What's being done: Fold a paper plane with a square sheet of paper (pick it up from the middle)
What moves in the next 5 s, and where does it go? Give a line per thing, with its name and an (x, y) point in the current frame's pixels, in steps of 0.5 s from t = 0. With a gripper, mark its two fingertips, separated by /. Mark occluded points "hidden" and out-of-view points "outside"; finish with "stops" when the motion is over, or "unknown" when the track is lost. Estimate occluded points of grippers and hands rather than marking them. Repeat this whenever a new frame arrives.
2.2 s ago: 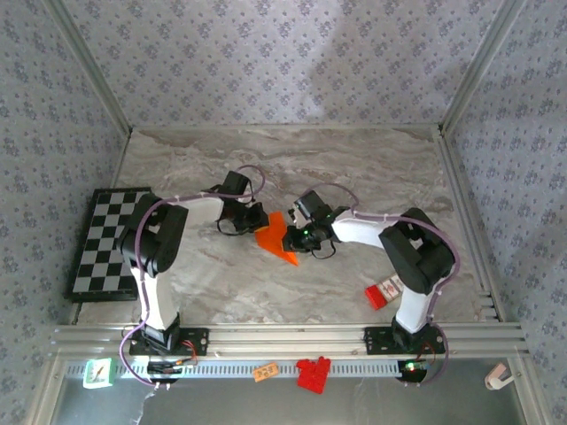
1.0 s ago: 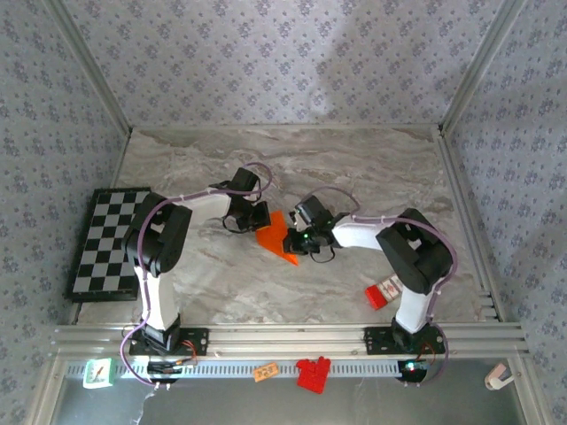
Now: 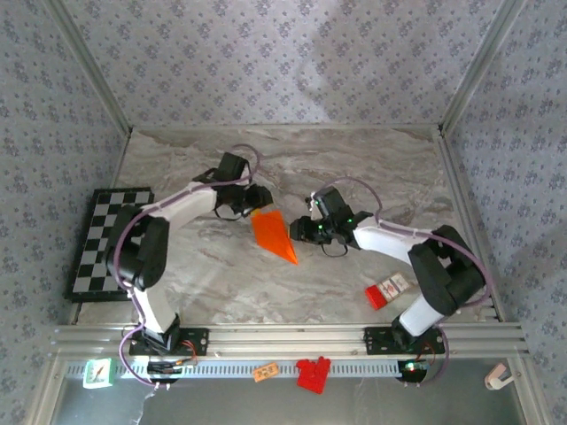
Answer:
orange folded paper: (273, 235) (273, 235) (272, 228) (269, 206) (268, 189) (268, 182) (268, 182) (262, 184) (246, 192) (232, 203) (241, 208)
robot's left gripper: (260, 209)/(270, 204) (236, 227)/(248, 215) (243, 224)/(252, 212) (253, 203)/(260, 189) (267, 196)/(271, 188) (271, 189)/(272, 185) (271, 187)/(272, 186) (269, 193)/(269, 193) (252, 195)/(254, 195) (237, 210)/(239, 211) (238, 215)/(243, 217)
robot's right gripper: (291, 234)/(299, 235) (280, 230)/(286, 231) (280, 228)/(280, 228) (279, 194)/(279, 194) (276, 183)/(276, 183) (276, 179)/(276, 179) (277, 178)/(278, 180) (291, 180)/(297, 186) (324, 192)/(338, 198) (335, 198)/(350, 204) (338, 200)/(353, 207)

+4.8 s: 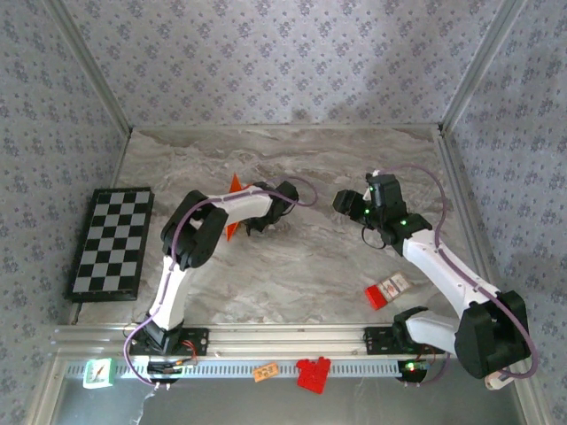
orange folded paper: (237, 206) (245, 210) (250, 217) (251, 217) (252, 217) (265, 217) (278, 222) (280, 224) (284, 232) stops
robot's left gripper: (237, 214)/(240, 216) (246, 218)/(253, 221) (272, 233)/(284, 235) (243, 225)/(252, 224) (235, 221)/(245, 220) (251, 225)/(259, 224) (268, 233)/(274, 232) (269, 233)/(274, 232) (269, 236)/(277, 234) (273, 240)/(277, 238) (275, 245)/(278, 243)
robot's right gripper: (338, 199)/(353, 206) (338, 201)/(352, 208) (338, 200)/(355, 210) (336, 201)/(352, 210) (332, 204)/(347, 214) (323, 208)/(338, 217) (297, 222)/(306, 227) (282, 213)/(289, 217) (290, 224)/(298, 228) stops

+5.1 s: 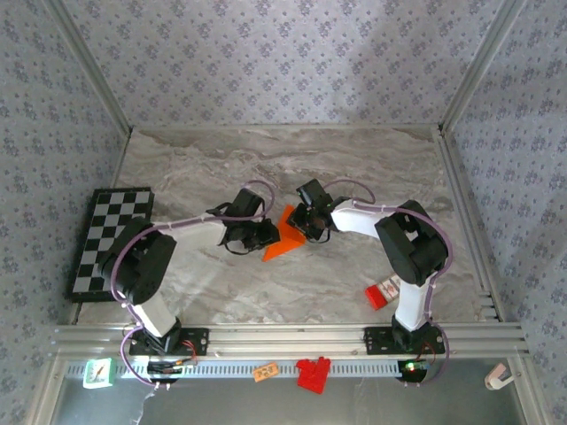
orange folded paper: (285, 234) (287, 234) (288, 234) (288, 234) (288, 233) (288, 233) (287, 233) (293, 228) (302, 223) (310, 222) (312, 224)
robot's left gripper: (275, 242)/(279, 240) (273, 244)/(275, 243) (272, 244)/(274, 243) (272, 245)/(274, 243) (272, 244)/(274, 243) (272, 244)/(274, 243) (271, 244)/(274, 243) (267, 236)/(277, 231) (277, 232)/(294, 238) (290, 233)/(305, 250) (296, 233)/(305, 247)
robot's right gripper: (292, 224)/(300, 230) (292, 222)/(304, 230) (303, 231)/(315, 241) (298, 234)/(306, 243) (300, 237)/(309, 246) (296, 237)/(303, 244) (296, 239)/(299, 243) (303, 233)/(303, 233) (316, 233)/(316, 233) (318, 228)/(318, 228) (318, 227)/(318, 228)

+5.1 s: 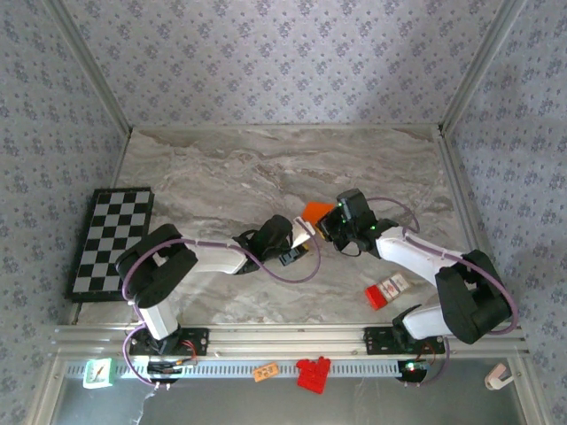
orange folded paper: (312, 224) (312, 227) (315, 234) (318, 238) (318, 239) (319, 240) (315, 238) (303, 232) (294, 234) stops
robot's left gripper: (297, 233)/(305, 245) (299, 239)/(303, 246) (301, 242)/(303, 245) (303, 247)/(303, 248) (305, 249)/(305, 249) (303, 252)/(304, 252) (303, 252)/(304, 252) (293, 247)/(293, 247) (289, 249)/(290, 249) stops
robot's right gripper: (318, 227)/(318, 228) (317, 228)/(318, 230) (316, 226)/(323, 239) (325, 222)/(336, 240) (333, 221)/(344, 239) (339, 224)/(350, 242) (341, 229)/(353, 246) (329, 227)/(342, 241) (307, 232)/(322, 239) (300, 232)/(315, 239) (299, 233)/(315, 239)

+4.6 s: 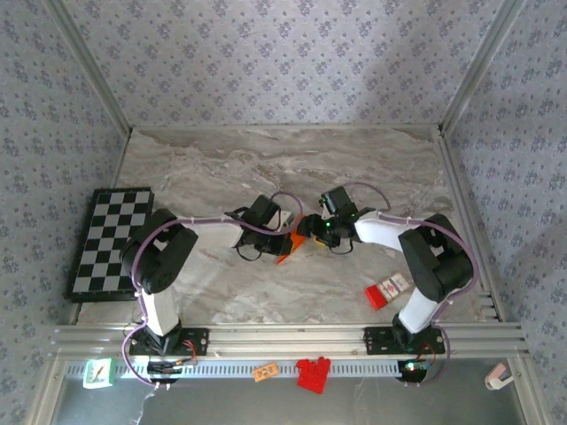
robot's right gripper: (299, 232)/(315, 239) (300, 233)/(315, 239) (300, 234)/(315, 239) (299, 234)/(315, 239) (298, 233)/(315, 239) (324, 223)/(341, 233) (337, 226)/(355, 238) (340, 227)/(357, 239) (339, 228)/(356, 240) (324, 225)/(340, 234) (298, 230)/(315, 234)

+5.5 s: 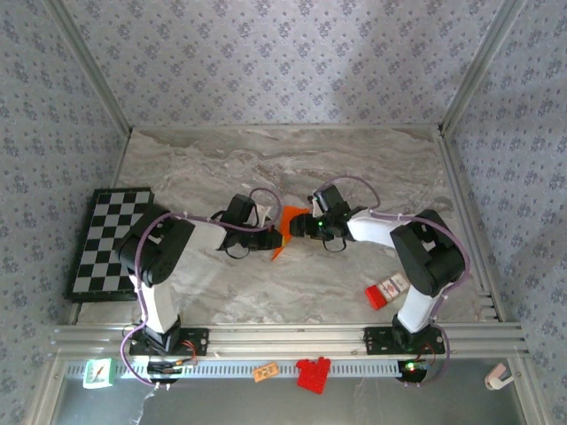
robot's right gripper: (292, 230)/(308, 232) (292, 230)/(308, 232) (290, 230)/(308, 233) (290, 230)/(309, 233) (291, 226)/(308, 230) (284, 225)/(291, 227) (282, 227)/(288, 230) stops

